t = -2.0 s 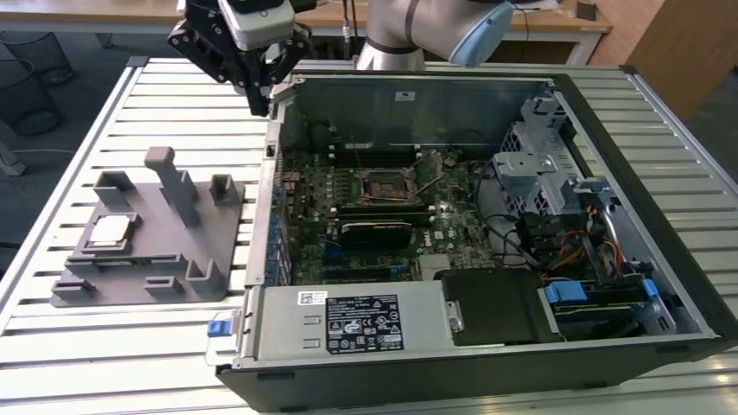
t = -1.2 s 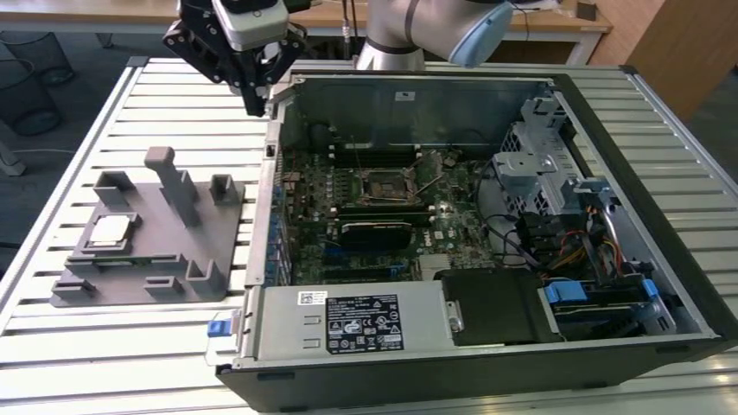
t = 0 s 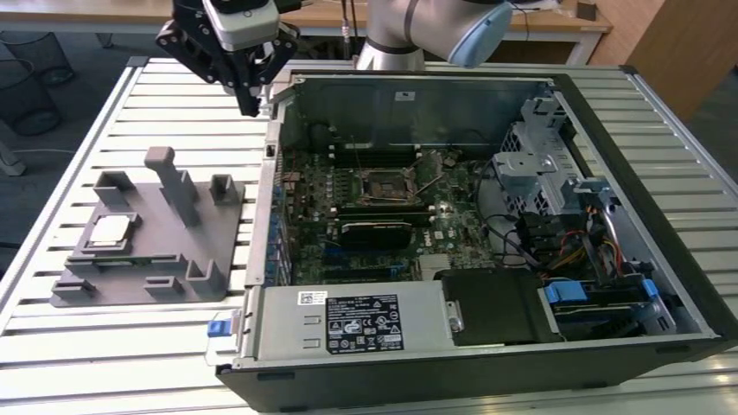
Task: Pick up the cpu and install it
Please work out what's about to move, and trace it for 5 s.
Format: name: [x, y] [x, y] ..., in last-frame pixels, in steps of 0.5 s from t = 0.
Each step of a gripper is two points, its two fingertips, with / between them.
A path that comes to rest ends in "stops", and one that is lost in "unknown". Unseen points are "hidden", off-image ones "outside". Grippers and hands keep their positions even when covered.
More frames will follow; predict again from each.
gripper: [255, 126]/[255, 126] [253, 126]/[253, 126] [251, 126]/[250, 126] [249, 126]/[248, 126] [247, 126]/[246, 126] [238, 126]/[238, 126] [236, 126]/[235, 126] [232, 126]/[232, 126] [227, 126]/[226, 126] [220, 126]/[219, 126] [188, 125]/[188, 125]

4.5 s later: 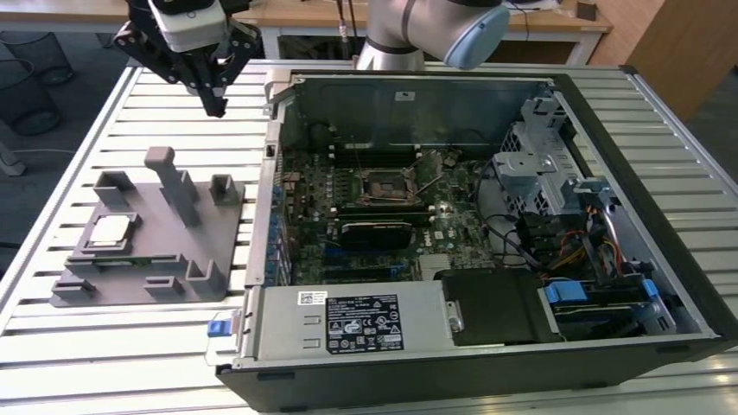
gripper: [220, 126]/[219, 126] [188, 125]/[188, 125] [164, 125]/[164, 125] [145, 125]/[144, 125] [125, 126]/[124, 126] [106, 131]/[105, 131] [88, 134]/[87, 134] [68, 135]/[67, 135] [52, 135]/[52, 135] [44, 136]/[44, 136] [42, 136]/[41, 136]

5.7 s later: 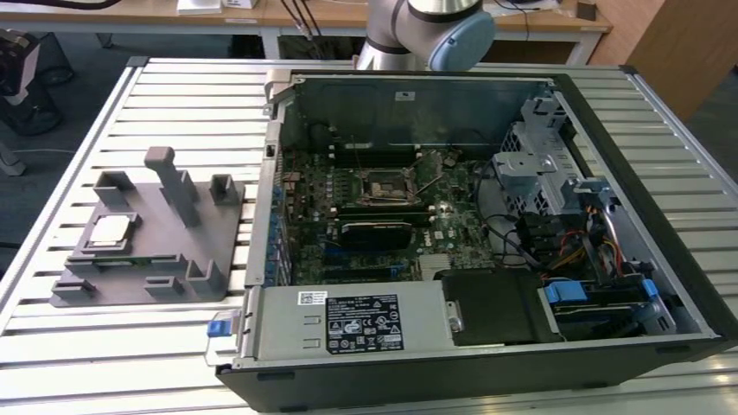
gripper: [42, 137]/[42, 137] [43, 138]/[43, 138] [50, 140]/[39, 140] [60, 142]/[33, 141] [72, 145]/[25, 144] [76, 151]/[29, 150] [80, 155]/[33, 154] [82, 158]/[36, 158] [84, 161]/[38, 160] stops

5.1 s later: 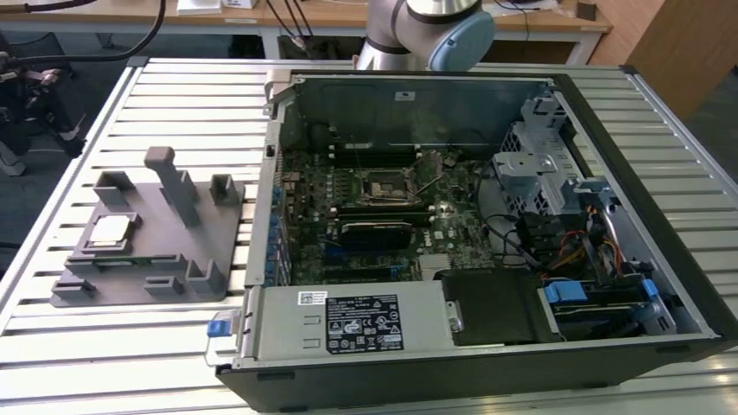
gripper: [87, 165]/[42, 164] [88, 166]/[43, 166] [89, 167]/[44, 166] [90, 169]/[45, 168] [92, 172]/[48, 171] [96, 177]/[52, 176] [98, 181]/[54, 181] [101, 183]/[56, 185] [103, 187]/[59, 189] stops

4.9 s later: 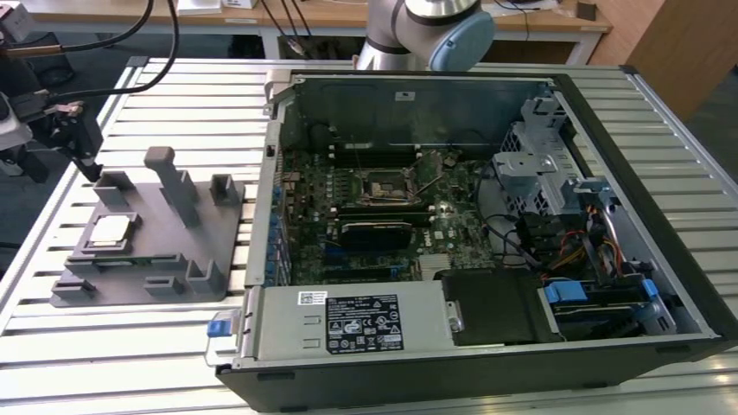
gripper: [104, 188]/[59, 190] [104, 189]/[60, 191] [106, 191]/[62, 193] [109, 196]/[66, 198] [110, 200]/[67, 203] [113, 205]/[71, 207] [115, 208]/[73, 210] stops

